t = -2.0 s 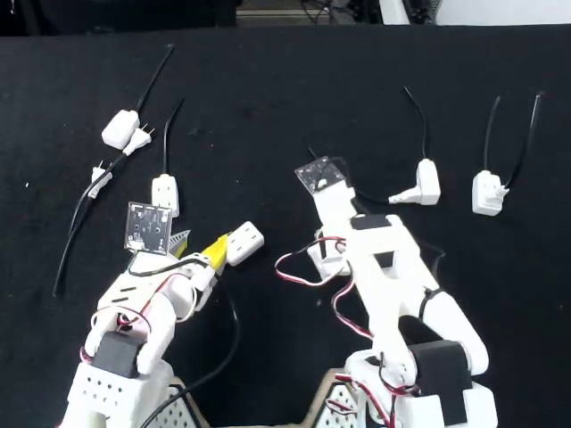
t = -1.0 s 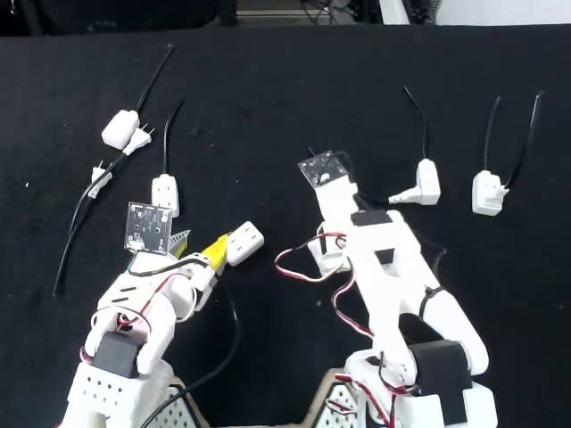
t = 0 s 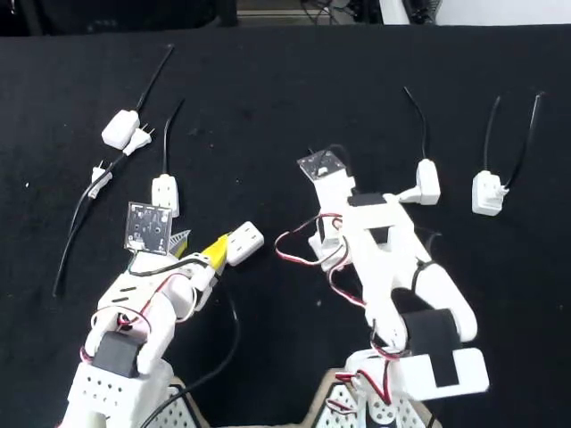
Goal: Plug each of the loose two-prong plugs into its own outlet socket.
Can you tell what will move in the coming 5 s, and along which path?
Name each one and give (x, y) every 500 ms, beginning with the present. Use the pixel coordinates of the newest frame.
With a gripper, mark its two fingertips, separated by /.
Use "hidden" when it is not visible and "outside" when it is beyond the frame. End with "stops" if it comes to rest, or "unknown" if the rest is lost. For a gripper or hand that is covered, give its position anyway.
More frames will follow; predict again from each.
left gripper: (190, 230)/(229, 234) (189, 227)/(228, 231) (188, 224)/(228, 228) (179, 222)/(217, 225) (173, 221)/(210, 224) (164, 217)/(200, 217) (163, 217)/(200, 214) (162, 215)/(200, 211) (162, 214)/(202, 208) (158, 215)/(197, 208) (156, 222)/(194, 215)
right gripper: (325, 237)/(335, 233) (281, 246)/(291, 239) (238, 254)/(246, 246) (220, 254)/(228, 245) (213, 257)/(221, 248) (210, 256)/(218, 247) (210, 255)/(218, 246) (209, 254)/(218, 246) (212, 256)/(220, 247) (212, 254)/(220, 245) (219, 247)/(227, 239)

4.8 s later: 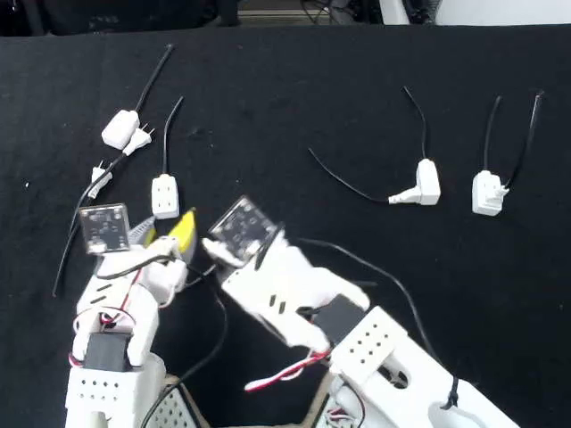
white outlet socket with black cord: hidden hidden (242, 244) (242, 244) (242, 244) (242, 244) (242, 244) (242, 244) (242, 244) (242, 244) (253, 259)
white two-prong plug with black cord: (217, 250) hidden hidden hidden (260, 227) (264, 225) hidden hidden hidden hidden hidden
left gripper: (155, 216)/(194, 208) (157, 231)/(193, 226) (158, 243)/(190, 240) (156, 247)/(184, 242) (155, 250)/(180, 243) (155, 250)/(180, 243) (155, 249)/(180, 243) (154, 248)/(179, 241) (177, 241)/(199, 237) (205, 232)/(223, 232) (240, 235)/(252, 236)
right gripper: (212, 253)/(220, 244) (229, 238)/(238, 230) (243, 227)/(253, 220) (248, 228)/(259, 221) (253, 227)/(264, 221) (258, 225)/(269, 219) (262, 225)/(273, 219) (267, 226)/(277, 219) (305, 225)/(316, 220) (352, 224)/(364, 221) (359, 231)/(370, 228)

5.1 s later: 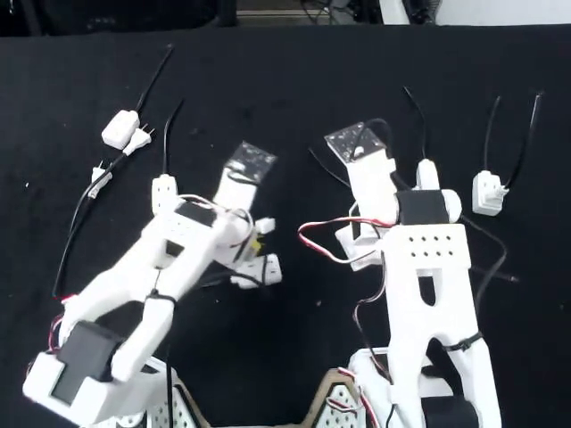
white two-prong plug with black cord: hidden hidden (301, 258) (290, 250) (284, 251) (280, 255) (276, 259) (274, 259) (273, 259) stops
left gripper: (249, 243)/(261, 245) (216, 246)/(228, 247) (190, 266)/(203, 267) (191, 260)/(203, 259) stops
right gripper: (359, 231)/(370, 228) (337, 237)/(349, 233) (301, 252)/(312, 246) (284, 249)/(294, 243) (278, 250)/(288, 244) (274, 254)/(284, 248) (269, 257)/(280, 251) (268, 257)/(278, 251) stops

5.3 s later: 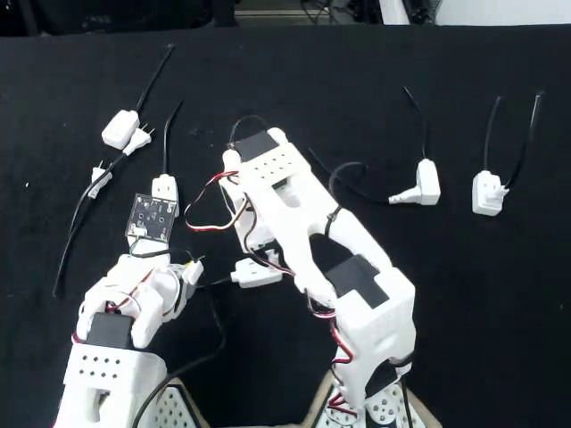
white outlet socket with black cord: (258, 271) (257, 271) (256, 271) (257, 273) (264, 288) (266, 313) stops
white two-prong plug with black cord: (270, 255) (270, 256) (270, 257) (270, 257) (272, 255) (285, 247) (282, 224) (282, 232) (273, 246) (275, 262) (280, 274)
right gripper: (264, 254)/(275, 249) (264, 255)/(275, 250) (264, 256)/(275, 250) (264, 256)/(275, 251) (266, 257)/(277, 251) (280, 248)/(290, 243) (282, 234)/(294, 226) (287, 239)/(303, 230) (297, 243)/(326, 230) (287, 257)/(316, 242) (276, 277)/(298, 261)

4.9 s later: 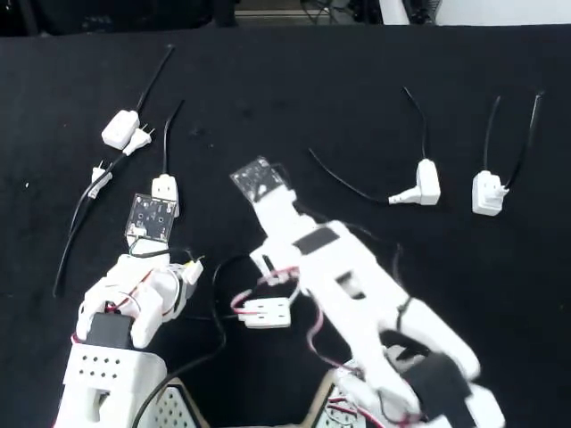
white two-prong plug with black cord: (277, 276) (291, 269) (305, 263) (319, 257) (319, 258) (319, 258) (315, 259) (297, 266) (289, 269) hidden (306, 284)
left gripper: (192, 258)/(204, 256) (192, 258)/(204, 256) (192, 258)/(204, 256) (192, 258)/(204, 256) (184, 256)/(196, 254) (176, 255)/(189, 252) stops
right gripper: (273, 278)/(296, 261) (286, 271)/(305, 258) (299, 263)/(315, 254) (312, 256)/(324, 251) (312, 257)/(323, 251) (312, 258)/(322, 251) (311, 260)/(320, 252) (293, 266)/(302, 258) (287, 273)/(293, 264) (296, 281)/(287, 268) (304, 284)/(294, 273)

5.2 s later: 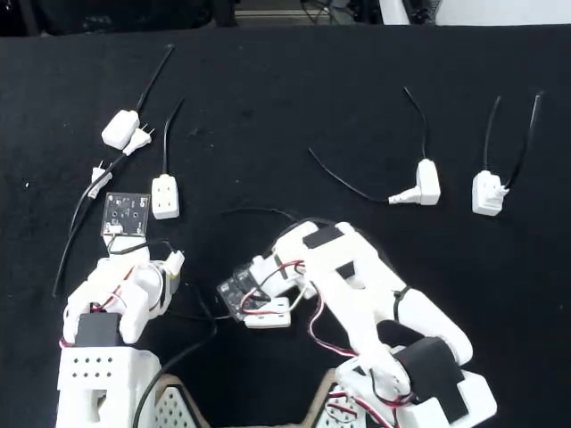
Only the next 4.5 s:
left gripper: (171, 254)/(184, 251) (171, 254)/(184, 251) (171, 254)/(184, 251) (171, 253)/(183, 249) (170, 251)/(183, 248) (170, 251)/(183, 248) (170, 251)/(183, 248) (170, 251)/(183, 248) (169, 248)/(188, 243) (170, 217)/(207, 210)
right gripper: (308, 284)/(297, 275) (304, 258)/(305, 249) (301, 237)/(312, 229) (303, 237)/(314, 229) (305, 238)/(315, 230) (305, 242)/(315, 234) (308, 246)/(317, 238) (305, 244)/(315, 236) (289, 239)/(299, 230) (246, 249)/(255, 240)

